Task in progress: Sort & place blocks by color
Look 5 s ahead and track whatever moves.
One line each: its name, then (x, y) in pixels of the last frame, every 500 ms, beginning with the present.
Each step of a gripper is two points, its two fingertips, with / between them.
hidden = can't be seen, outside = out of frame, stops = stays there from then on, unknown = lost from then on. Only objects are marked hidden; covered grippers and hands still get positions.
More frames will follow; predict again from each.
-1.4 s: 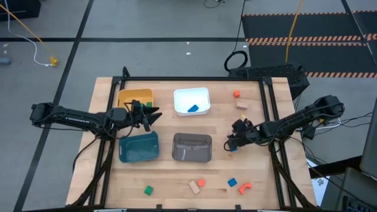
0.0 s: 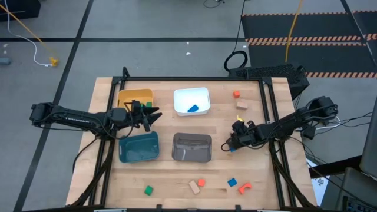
long wooden block: hidden hidden (217, 127) (208, 131) (198, 138) (195, 144) (192, 147) stops
robot's right gripper: (232, 134)/(235, 132) (228, 128)/(231, 126) (212, 120)/(214, 117) (195, 126)/(196, 123) (186, 137)/(187, 133) (187, 143)/(187, 139) (187, 145)/(188, 138) (196, 140)/(198, 134) (218, 141)/(221, 135) (229, 152)/(231, 145) (235, 152)/(234, 145)

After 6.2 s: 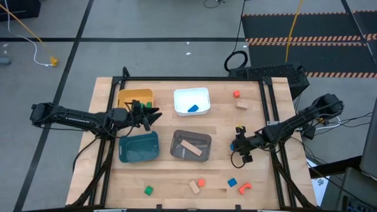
blue cube: (234, 147) (227, 143) (219, 123) (212, 110) (205, 100) (202, 90) (203, 80) (202, 85) (198, 96) (197, 101) (201, 107)
robot's left gripper: (159, 109)/(162, 113) (160, 107)/(162, 112) (157, 98)/(160, 105) (155, 92)/(159, 100) (155, 93)/(159, 99) (150, 87)/(155, 95) (130, 73)/(139, 80) (124, 70)/(134, 76) (134, 73)/(142, 80) (146, 81)/(151, 87) (151, 88)/(154, 95)
robot's right gripper: (233, 149)/(232, 143) (226, 146)/(226, 142) (217, 124)/(218, 120) (211, 108)/(212, 104) (203, 101)/(205, 97) (200, 92)/(203, 88) (202, 82)/(204, 78) (200, 86)/(202, 83) (195, 98)/(197, 95) (195, 103)/(197, 100) (193, 106)/(197, 100)

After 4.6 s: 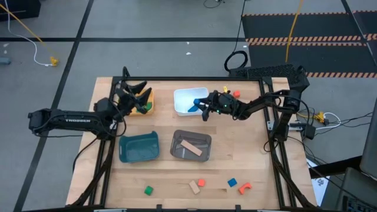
blue cube: (197, 102) (202, 108) stops
robot's left gripper: (147, 82)/(152, 88) (151, 89)/(155, 96) (153, 93)/(156, 100) (154, 94)/(157, 101) (159, 105)/(161, 110) (160, 117)/(161, 124) stops
robot's right gripper: (194, 104)/(197, 100) (194, 105)/(197, 99) (214, 100)/(219, 93) (220, 127)/(224, 123) (219, 148)/(223, 143) (226, 178)/(228, 173) (235, 177)/(233, 168) (232, 181)/(228, 172) (233, 186)/(229, 177) stops

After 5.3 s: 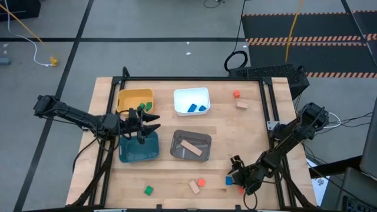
blue cube: (229, 181) (227, 179) (224, 176) (223, 174) stops
robot's left gripper: (160, 117)/(161, 125) (160, 117)/(161, 125) (160, 117)/(161, 125) (160, 118)/(161, 125) (160, 118)/(161, 126) (160, 118)/(161, 126) (160, 118)/(161, 126) (161, 120)/(162, 127) (161, 119)/(162, 126) (161, 123)/(161, 129) (160, 125)/(161, 132)
robot's right gripper: (232, 183)/(228, 175) (226, 176)/(223, 167) (225, 179)/(222, 170) (219, 180)/(217, 171) (228, 172)/(226, 163) (233, 164)/(232, 156) (221, 168)/(224, 164) (217, 165)/(222, 161) (207, 160)/(209, 156) (204, 158)/(208, 152) (213, 162)/(218, 159)

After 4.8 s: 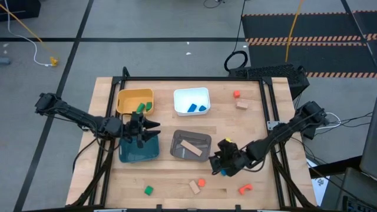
blue cube: (224, 171) hidden hidden hidden hidden hidden (224, 173) (221, 170) (217, 165) stops
robot's right gripper: (209, 157)/(215, 153) (216, 167)/(220, 164) (216, 167)/(221, 164) (221, 171)/(227, 165) (221, 171)/(229, 165) (220, 176)/(226, 170) (221, 177)/(227, 171) (223, 173)/(226, 170) (223, 171)/(225, 169) (219, 169)/(221, 161) (210, 167)/(214, 159)

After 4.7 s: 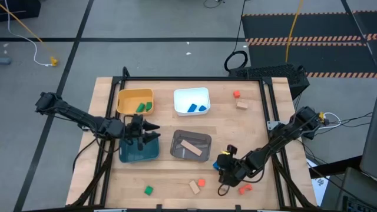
blue cube: (217, 165) (217, 166) (217, 166) (217, 165) (221, 158) (218, 125) (212, 101) (205, 94) (202, 98) (201, 100) (200, 101)
robot's left gripper: (160, 128)/(161, 135) (160, 129)/(160, 136) (160, 129)/(160, 136) (160, 129)/(160, 136) (160, 127)/(160, 134) (159, 121)/(158, 130) (157, 114)/(157, 124) stops
robot's right gripper: (214, 167)/(217, 158) (211, 166)/(215, 158) (213, 168)/(217, 161) (214, 165)/(216, 162) (217, 158)/(219, 154) (217, 120)/(221, 117) (205, 101)/(208, 97) (203, 93)/(206, 90) (199, 97)/(202, 94) (198, 100)/(201, 97) (197, 102)/(202, 96)

